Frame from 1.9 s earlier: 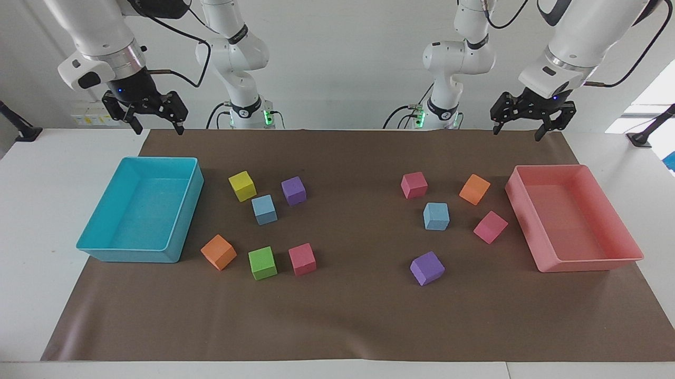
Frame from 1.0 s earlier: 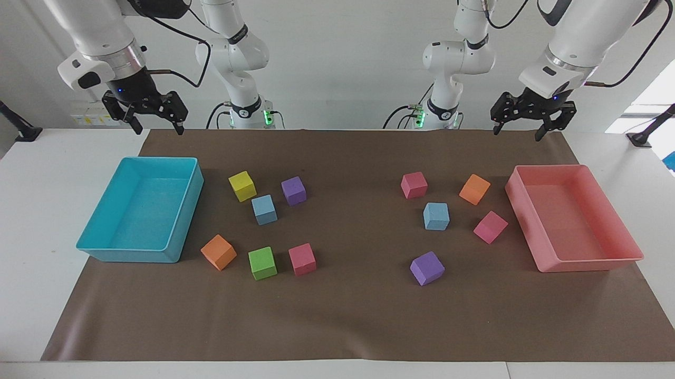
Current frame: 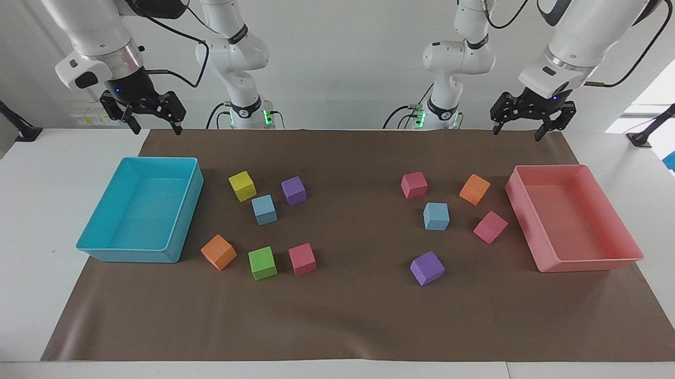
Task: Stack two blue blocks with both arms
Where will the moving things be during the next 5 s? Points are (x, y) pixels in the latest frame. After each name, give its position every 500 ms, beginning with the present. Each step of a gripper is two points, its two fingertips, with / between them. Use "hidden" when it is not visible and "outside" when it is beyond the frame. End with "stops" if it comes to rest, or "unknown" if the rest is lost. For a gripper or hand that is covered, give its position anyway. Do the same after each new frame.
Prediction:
blue block: (265, 210) (265, 210) (265, 210) (265, 210) (265, 210) (265, 210) (264, 211) (258, 205) (256, 196) (278, 197) (319, 205)
robot's right gripper: (140, 131)/(179, 132) (180, 149)/(217, 148) (225, 182)/(258, 180) (234, 197)/(265, 193) (245, 213)/(273, 204) (248, 220)/(275, 210) (255, 220)/(273, 213) (251, 221)/(268, 214) (245, 200)/(264, 197) (268, 203)/(287, 200) (311, 210)/(330, 209)

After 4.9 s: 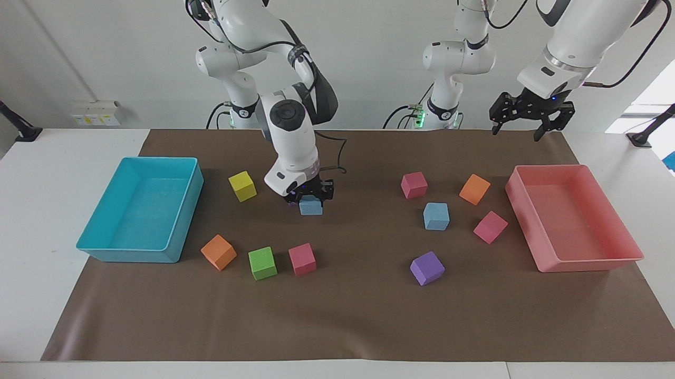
blue block: (310, 202) (338, 211) (346, 213) stops
robot's left gripper: (499, 131)/(537, 136) (498, 131)/(537, 136) (498, 131)/(537, 136) (498, 131)/(537, 136) (498, 131)/(537, 136) (498, 131)/(537, 136) (498, 131)/(537, 136) (498, 133)/(537, 138) (492, 140)/(532, 146) (467, 167)/(504, 174) (450, 185)/(484, 192)
robot's right gripper: (302, 208)/(320, 206) (333, 219)/(350, 218) (340, 220)/(358, 219) (340, 219)/(357, 217) (338, 219)/(356, 217) (336, 218)/(358, 216) (333, 214)/(363, 211) (317, 204)/(348, 203) (321, 208)/(336, 205) (327, 210)/(327, 210) (326, 216)/(327, 216)

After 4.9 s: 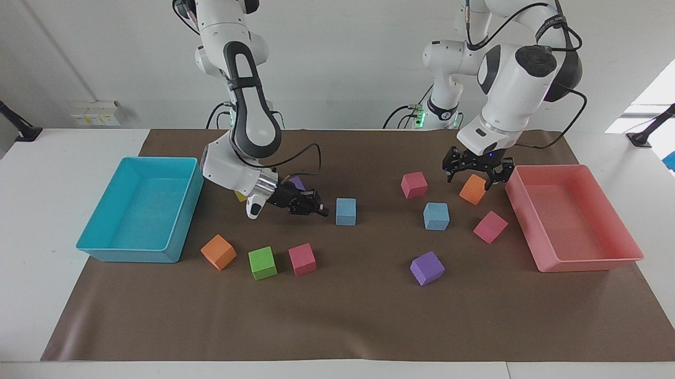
blue block: (436, 216) (436, 216) (436, 216) (436, 216) (436, 216) (436, 216) (436, 215) (405, 201) (371, 199) (350, 199) (345, 201)
robot's left gripper: (453, 180)/(488, 187) (436, 199)/(468, 205) (426, 212)/(455, 217) (424, 212)/(452, 217) (424, 212)/(452, 216) (428, 214)/(446, 216) (428, 211)/(446, 213) (401, 198)/(420, 200) (353, 193)/(373, 193) (340, 198)/(359, 198) (336, 199)/(354, 200)

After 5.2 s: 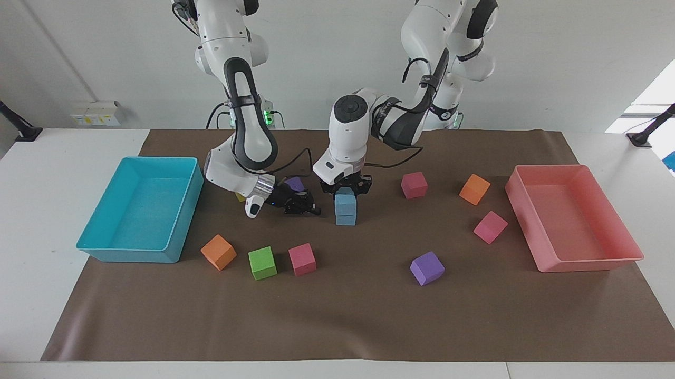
robot's left gripper: (336, 200)/(354, 200) (336, 199)/(354, 200) (337, 200)/(354, 200) (337, 200)/(355, 200) (336, 200)/(356, 200) (334, 199)/(358, 200) (332, 198)/(361, 199) (336, 189)/(366, 190) (378, 164)/(410, 168) (435, 156)/(469, 161) (479, 140)/(517, 144)
robot's right gripper: (320, 213)/(320, 213) (320, 214)/(320, 213) (320, 214)/(320, 213) (319, 214)/(320, 214) (319, 214)/(319, 214) (319, 214)/(320, 214) (319, 214)/(320, 214) (320, 214)/(320, 214) (320, 216)/(320, 216) (304, 215)/(308, 213) (262, 214)/(286, 206)

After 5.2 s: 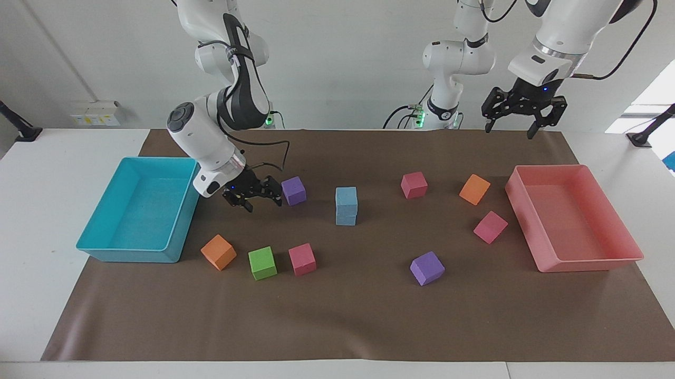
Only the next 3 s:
robot's left gripper: (489, 131)/(529, 136) (498, 125)/(538, 131) (497, 122)/(536, 127) (506, 123)/(544, 128) stops
robot's right gripper: (252, 210)/(279, 205) (221, 188)/(250, 188) (191, 177)/(220, 179) (162, 167)/(194, 169) (139, 139)/(175, 141) (129, 117)/(167, 119) (133, 119)/(171, 121)

